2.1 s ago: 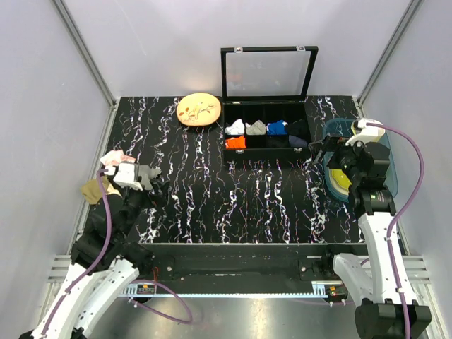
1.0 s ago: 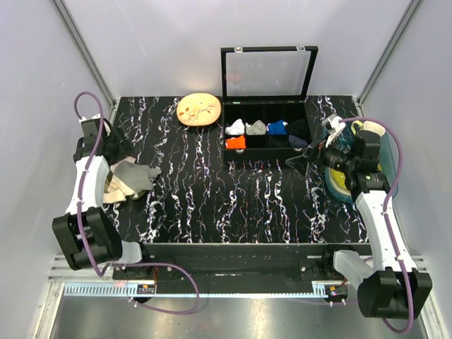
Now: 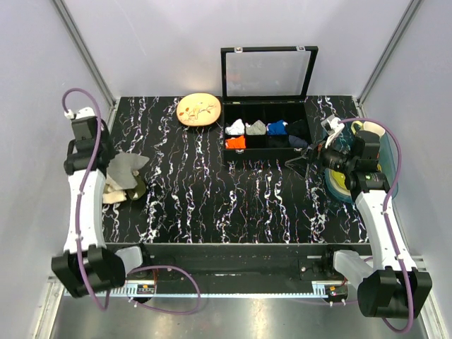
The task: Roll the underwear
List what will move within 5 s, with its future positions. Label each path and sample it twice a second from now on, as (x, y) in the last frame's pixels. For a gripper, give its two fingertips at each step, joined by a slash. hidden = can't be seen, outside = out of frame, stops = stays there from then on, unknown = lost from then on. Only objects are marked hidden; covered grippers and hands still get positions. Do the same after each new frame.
grey underwear with cream waistband: (124, 169) (155, 166) (220, 186) (229, 209) (230, 209) (232, 207) (244, 196) (250, 195) (255, 198) (264, 202) (278, 200)
robot's left gripper: (107, 151)/(107, 151) (135, 132)/(135, 132) (222, 185)/(222, 185) (214, 165)/(231, 173) (162, 173)/(185, 180) (160, 173)/(184, 181) (198, 188)/(213, 202) (229, 211)/(233, 229) (232, 207)/(235, 215) (236, 206)/(236, 206) (264, 208)/(264, 208)
robot's right gripper: (287, 163)/(301, 152) (286, 165)/(299, 153) (286, 179)/(295, 161) (273, 212)/(272, 189) (251, 231)/(243, 215) (243, 227)/(243, 226) (269, 188)/(269, 188) (271, 189)/(271, 189) (271, 190)/(271, 190) (276, 187)/(276, 187) (298, 173)/(298, 173)

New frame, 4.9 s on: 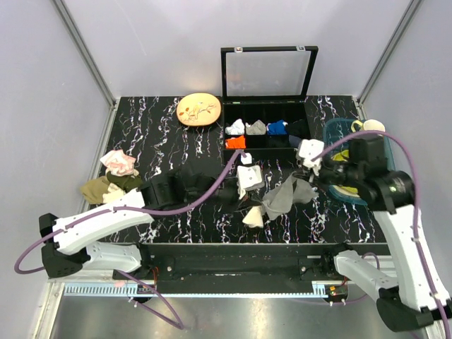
grey underwear with cream waistband: (280, 198) (260, 210) (242, 206) (234, 205) stops
robot's left gripper: (262, 203)/(262, 203) (221, 200)/(221, 200) (196, 165)/(202, 163) (173, 154)/(190, 159) (170, 167)/(187, 172) (168, 166)/(185, 171) (168, 166)/(186, 171) (171, 167)/(188, 173) (177, 178)/(193, 182) (180, 188)/(194, 190) (181, 191)/(193, 192)
robot's right gripper: (295, 173)/(295, 173) (273, 164)/(273, 164) (270, 168)/(276, 156) (260, 220)/(257, 213) (248, 219)/(247, 216) (248, 188)/(248, 184) (250, 189)/(251, 186) (261, 176)/(263, 170) (263, 203)/(261, 193) (262, 220)/(259, 213) (249, 234)/(248, 231)

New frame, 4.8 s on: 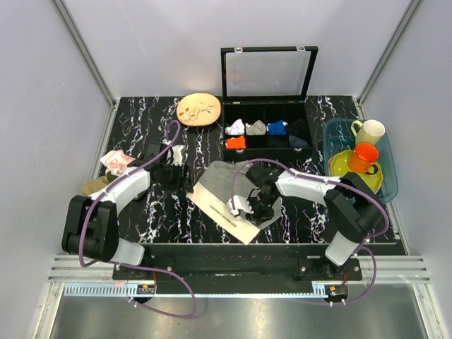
grey underwear with cream waistband: (234, 199) (234, 205) (234, 205) (234, 205) (234, 205) (234, 205) (236, 204) (239, 208) (244, 216) (250, 218) (252, 216)
robot's left gripper: (180, 190)/(193, 191) (184, 192)/(193, 193) (189, 194)/(189, 194) (190, 194)/(190, 194) (190, 194)/(190, 194) (189, 194)/(189, 194) (191, 185)/(191, 185) (203, 190)/(203, 190) (219, 215)/(219, 215) (230, 237)/(230, 237) (236, 242)/(236, 242)
robot's right gripper: (257, 224)/(256, 221) (251, 224)/(249, 218) (241, 183)/(239, 176) (220, 168)/(217, 160) (215, 170)/(211, 162) (216, 170)/(216, 170) (216, 169)/(216, 169) (229, 174)/(229, 174) (249, 196)/(249, 196) (259, 207)/(259, 207) (264, 214)/(264, 214)

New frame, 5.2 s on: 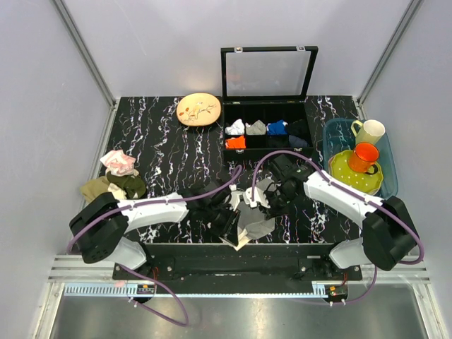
grey underwear with cream waistband: (252, 215) (248, 219) (247, 218) (242, 196) (239, 190) (239, 190) (240, 197) (247, 210) (249, 203) stops
robot's left gripper: (235, 243)/(238, 244) (227, 228)/(231, 230) (223, 230)/(226, 231) (212, 198)/(216, 198) (187, 167)/(207, 176) (204, 183)/(217, 202) (218, 206)/(224, 228) (212, 200)/(219, 224) (202, 200)/(210, 224) stops
robot's right gripper: (266, 218)/(266, 218) (265, 212)/(265, 209) (258, 201)/(258, 200) (253, 182)/(254, 179) (260, 205)/(255, 192) (259, 212)/(253, 202) (256, 209)/(256, 209) (267, 220)/(267, 220) (250, 196)/(250, 196) (248, 194)/(248, 194) (248, 191)/(247, 190)

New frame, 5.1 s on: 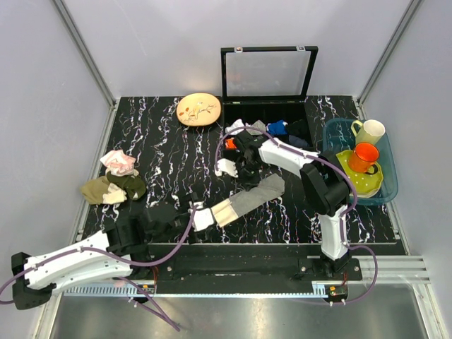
grey underwear with cream waistband: (249, 201) (249, 201) (249, 201) (248, 201) (236, 198) (205, 189) (205, 184) (205, 184) (205, 184) (205, 184) (208, 190)
robot's left gripper: (204, 203)/(212, 227) (204, 191)/(219, 209) (238, 180)/(250, 191) (246, 189)/(252, 195) (237, 194)/(237, 194) (199, 185)/(199, 185) (198, 181)/(200, 178) (158, 159)/(174, 155) (127, 167)/(149, 165) (124, 170)/(147, 168) (145, 167)/(167, 173)
robot's right gripper: (247, 190)/(247, 187) (260, 172)/(263, 162) (277, 177)/(286, 160) (277, 178)/(284, 161) (277, 180)/(282, 163) (276, 182)/(281, 166) (259, 213)/(256, 193) (223, 223)/(215, 207) (214, 221)/(208, 208) (207, 212)/(206, 209) (218, 225)/(218, 225)

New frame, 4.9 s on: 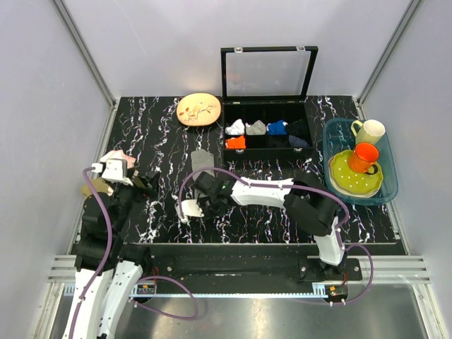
grey underwear with cream waistband: (205, 184) (219, 208) (220, 209) (220, 209) (220, 209) (220, 209) (220, 209) (220, 209) (220, 208) (218, 209) (208, 205)
robot's left gripper: (136, 168)/(159, 170) (171, 174)/(186, 189) (197, 198)/(204, 213) (222, 223)/(233, 238) (231, 224)/(237, 232) (224, 226)/(229, 230) (222, 228)/(226, 231) (220, 227)/(224, 229) (223, 228)/(226, 229) (222, 228)/(226, 229) (210, 219)/(216, 223)
robot's right gripper: (210, 216)/(210, 215) (246, 240)/(246, 240) (238, 228)/(238, 228) (235, 226)/(235, 226) (234, 226)/(234, 226) (234, 226)/(234, 226) (236, 217)/(234, 214) (247, 205)/(245, 198) (244, 234)/(235, 222) (241, 230)/(233, 220) (233, 227)/(229, 221)

